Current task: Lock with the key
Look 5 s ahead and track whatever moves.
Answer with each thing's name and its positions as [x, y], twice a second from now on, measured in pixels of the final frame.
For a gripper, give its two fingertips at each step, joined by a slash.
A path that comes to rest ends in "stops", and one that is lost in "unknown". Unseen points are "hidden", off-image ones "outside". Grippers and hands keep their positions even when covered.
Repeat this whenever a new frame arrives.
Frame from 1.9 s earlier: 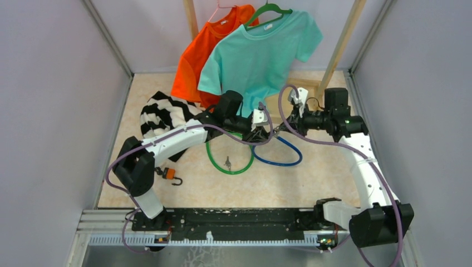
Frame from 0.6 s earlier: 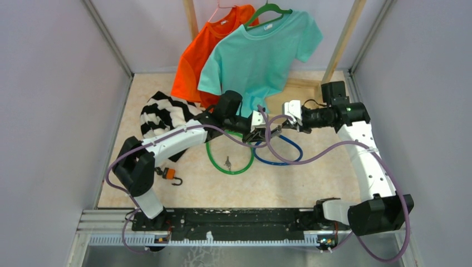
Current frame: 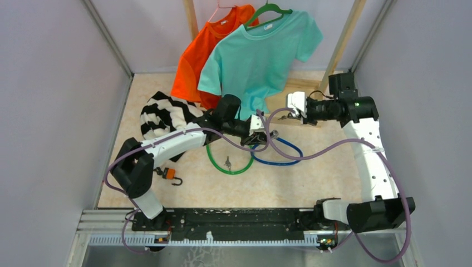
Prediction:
blue cable lock: [277, 149] [277, 148] [273, 149] [283, 151] [286, 160] [283, 161] stops
silver keys: [287, 117] [292, 112] [306, 113] [313, 117] [309, 125] [300, 139] [290, 150] [282, 159] [277, 166] stops
robot's left gripper: [268, 140]/[268, 144] [267, 138]/[267, 142] [271, 132]/[272, 135] [286, 131]/[288, 131] [278, 141]/[279, 141] [267, 139]/[275, 141] [249, 135]/[256, 148] [215, 131]/[222, 150] [177, 138]/[187, 156] [166, 155]/[165, 175] [168, 164]/[165, 183]
robot's right gripper: [288, 116]/[288, 115] [295, 111]/[295, 111] [314, 109]/[314, 109] [318, 117]/[319, 117] [313, 125]/[313, 124] [304, 138]/[304, 138] [296, 148]/[296, 148] [282, 158]/[283, 157] [283, 162]/[289, 153] [283, 151]/[291, 141] [283, 151]/[291, 142]

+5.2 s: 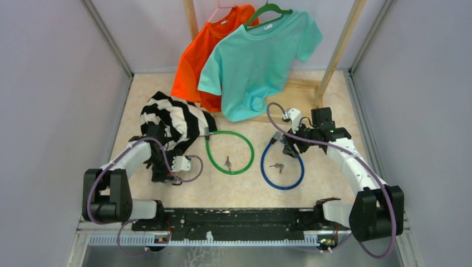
orange padlock: [172, 177] [184, 163] [219, 141] [241, 132] [244, 136] [244, 138] [246, 135] stops
black-headed keys: hidden [169, 166] [203, 148] [226, 141] [231, 146] [230, 148] [234, 147] [235, 144] stops
robot's left gripper: [169, 165]/[165, 182] [177, 160]/[176, 170] [221, 129]/[222, 138] [238, 134]/[239, 141] [240, 138]/[240, 145] [241, 139]/[241, 147] [243, 127]/[243, 145] [246, 133]/[246, 143] [247, 138]/[246, 142] stops
robot's right gripper: [283, 152]/[291, 142] [280, 137]/[289, 126] [261, 127]/[265, 112] [250, 139]/[251, 125] [250, 135]/[250, 131] [251, 137]/[251, 136] [253, 131]/[253, 130] stops

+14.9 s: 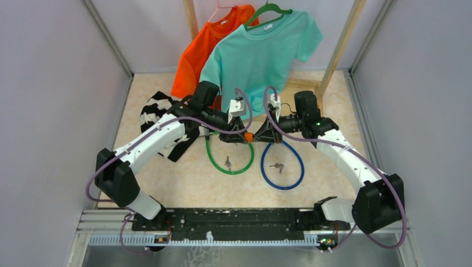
orange padlock: [250, 137] [251, 144] [252, 143] [264, 136] [262, 139] [258, 142] [249, 148] [246, 148] [245, 146] [205, 140] [192, 158]
black-headed keys: [235, 140] [236, 147] [237, 148] [226, 143] [204, 163] [184, 182] stops
robot's left gripper: [248, 134]/[247, 142] [239, 133]/[238, 145] [240, 143]/[240, 144] [229, 140]/[229, 140] [194, 172]/[194, 172] [188, 170]/[190, 177] [228, 132]/[229, 148] [247, 141]/[246, 153] [245, 147]/[244, 152] [204, 141]/[206, 145] [189, 160]/[191, 163]
robot's right gripper: [252, 139]/[252, 138] [255, 145]/[255, 144] [256, 144]/[256, 143] [267, 138]/[267, 137] [267, 136]/[268, 135] [262, 143]/[262, 142] [251, 149]/[251, 148] [248, 149]/[248, 148] [248, 148]/[248, 145] [260, 147]/[265, 131] [267, 155]/[274, 139]

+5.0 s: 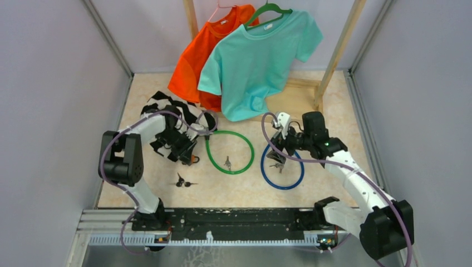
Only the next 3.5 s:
robot's left gripper: [189, 161]/[191, 164] [184, 159]/[189, 165] [174, 133]/[185, 147] [164, 99]/[184, 110] [165, 95]/[185, 107] [163, 94]/[184, 106] [167, 104]/[186, 116] [167, 105]/[187, 117]
robot's right gripper: [267, 155]/[275, 139] [269, 153]/[278, 137] [275, 143]/[290, 128] [283, 115]/[304, 103] [287, 111]/[309, 101] [289, 116]/[312, 105] stops

